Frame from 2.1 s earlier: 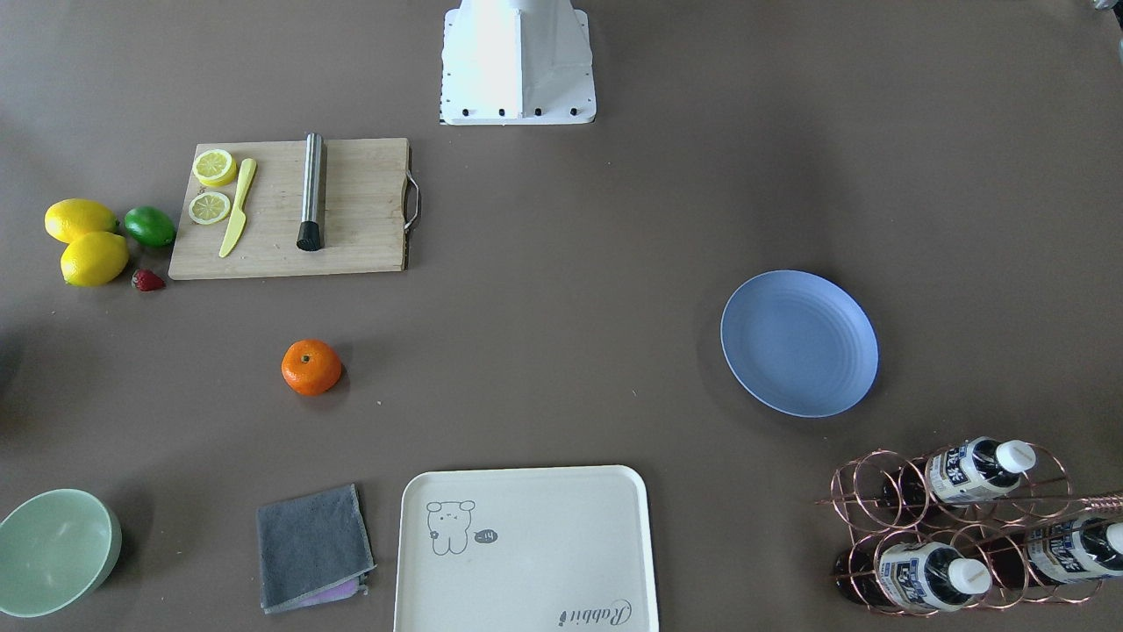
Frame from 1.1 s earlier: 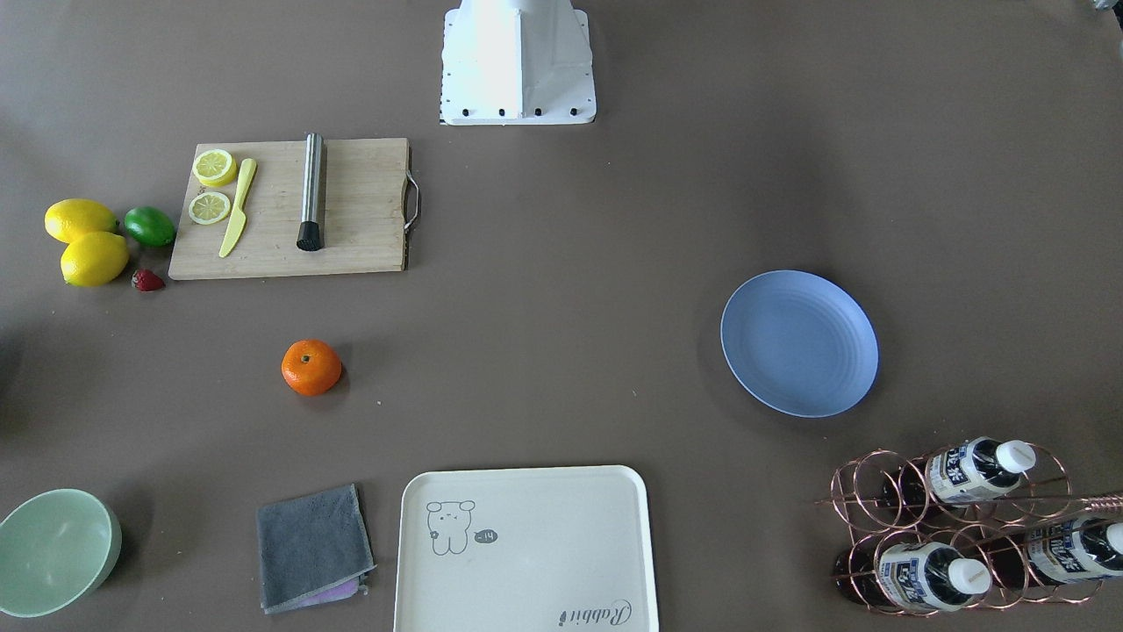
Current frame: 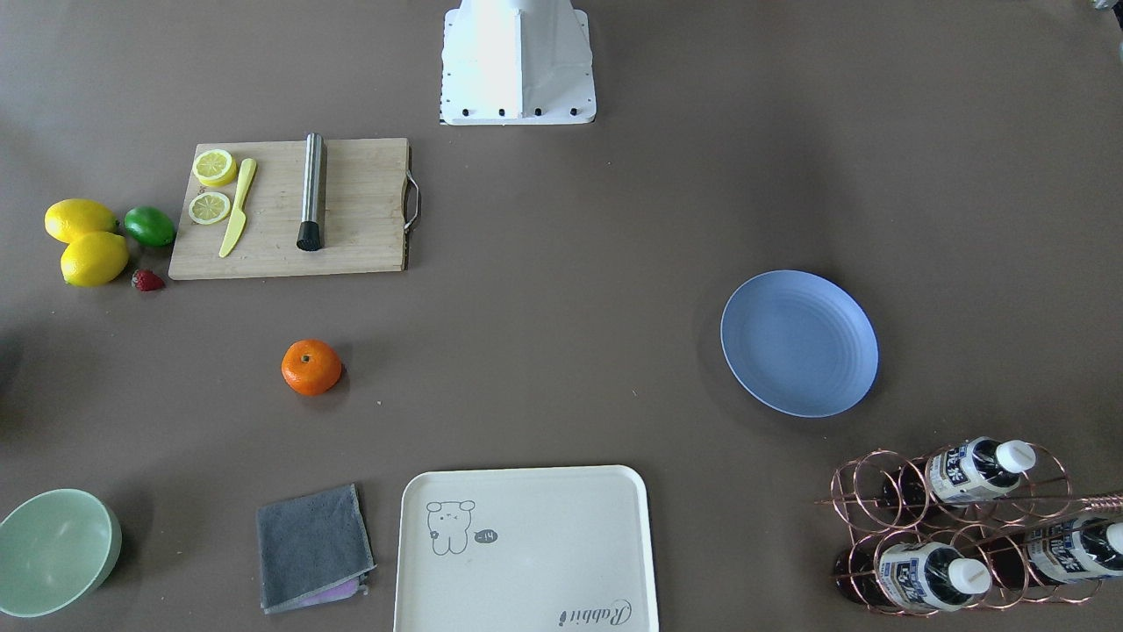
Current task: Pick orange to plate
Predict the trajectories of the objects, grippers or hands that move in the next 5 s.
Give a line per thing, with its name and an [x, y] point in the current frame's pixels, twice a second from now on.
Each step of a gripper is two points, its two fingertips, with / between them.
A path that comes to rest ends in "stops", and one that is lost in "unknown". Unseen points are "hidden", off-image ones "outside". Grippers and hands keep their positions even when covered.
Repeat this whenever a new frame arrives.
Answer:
robot's left gripper: outside outside outside outside outside outside/[1108, 238] [1046, 274]/[991, 267] [924, 301]/[875, 298] [892, 316]/[843, 315] [876, 325]/[840, 325] [844, 325]/[839, 325]

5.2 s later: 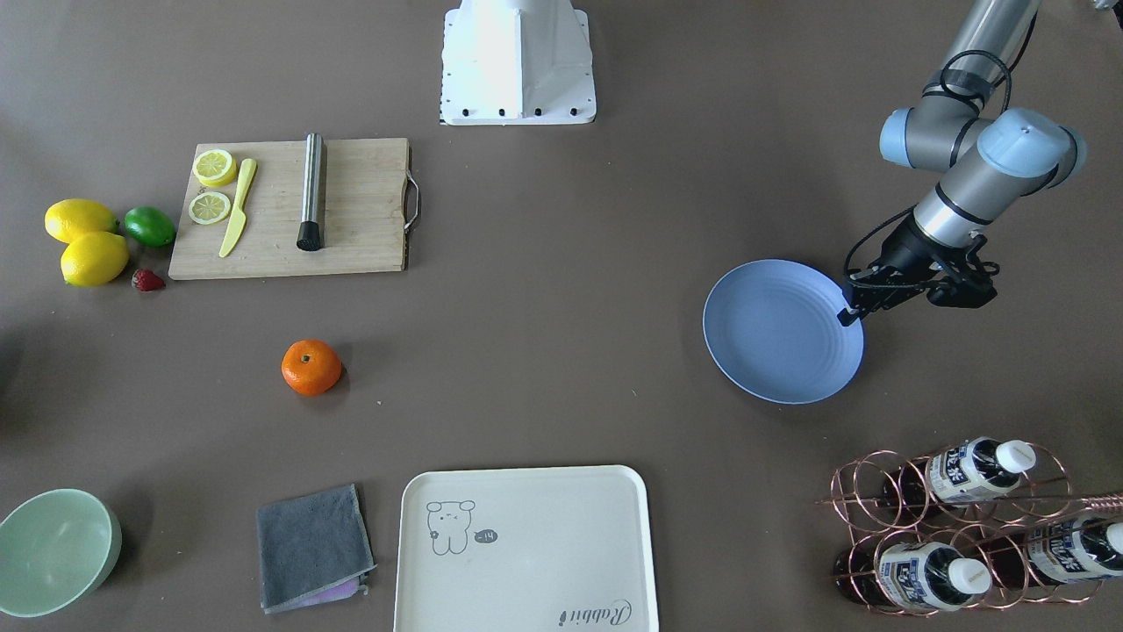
blue plate: [783, 330] [683, 310] [583, 291] [526, 280] [514, 278] stops
orange: [311, 367] [311, 367] [311, 367] [311, 367] [311, 367] [311, 367] [311, 367] [311, 367] [313, 367] [317, 365] [364, 333]
robot's left gripper: [847, 323]/[842, 323] [825, 317]/[822, 317] [664, 290]/[661, 291] [579, 253]/[577, 253] [581, 260]/[571, 261] [621, 275]/[573, 281] [651, 290]/[596, 295] [669, 298]/[612, 302] [672, 300]/[614, 304] [674, 302]/[617, 306] [715, 316]/[653, 317]
robot's right gripper: outside outside outside [33, 308]/outside [104, 314]/[24, 313] [165, 316]/[86, 318] [282, 335]/[211, 334] [339, 355]/[272, 353] [341, 373]/[276, 370] [342, 373]/[291, 372] [376, 327]/[323, 327]

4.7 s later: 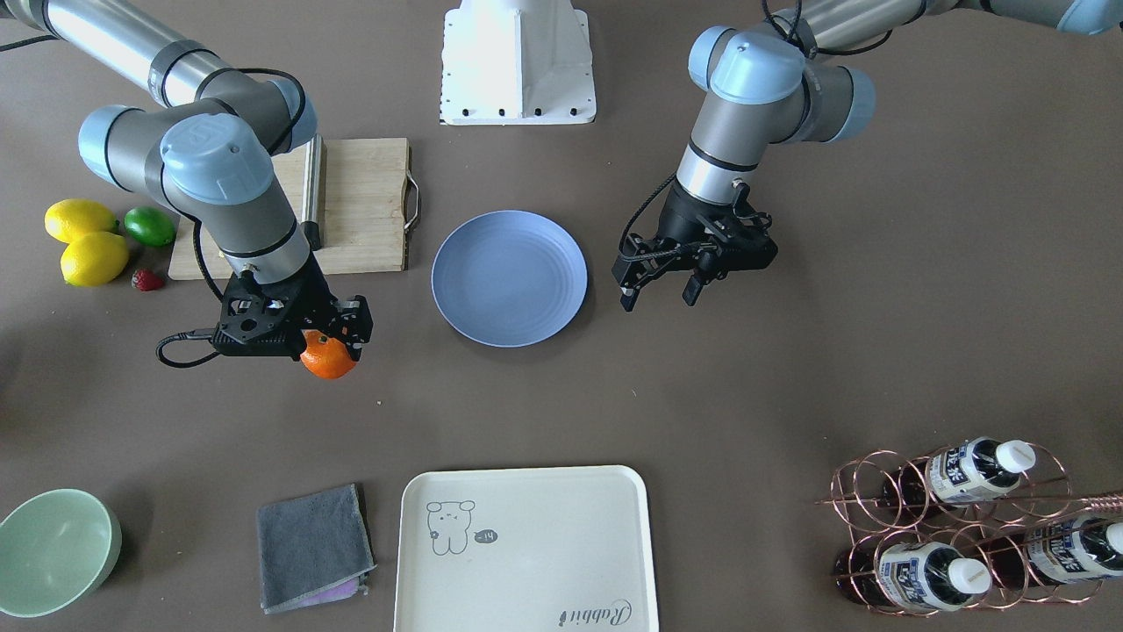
orange: [328, 351] [397, 315] [466, 280] [504, 265] [510, 271] stops
robot's left gripper: [683, 305]/[625, 310] [773, 327]/[708, 322] [881, 334]/[811, 322] [912, 339]/[842, 330] [915, 340]/[846, 332] [914, 342]/[845, 334] [964, 331]/[892, 322] outside/[1095, 279] outside outside outside
robot's right gripper: [355, 357]/[302, 357] [424, 300]/[372, 299] [507, 265]/[457, 265] [533, 273]/[485, 273] [536, 281]/[489, 282] [543, 272]/[482, 273] [495, 236]/[424, 232] [241, 250]/[154, 252] outside outside outside

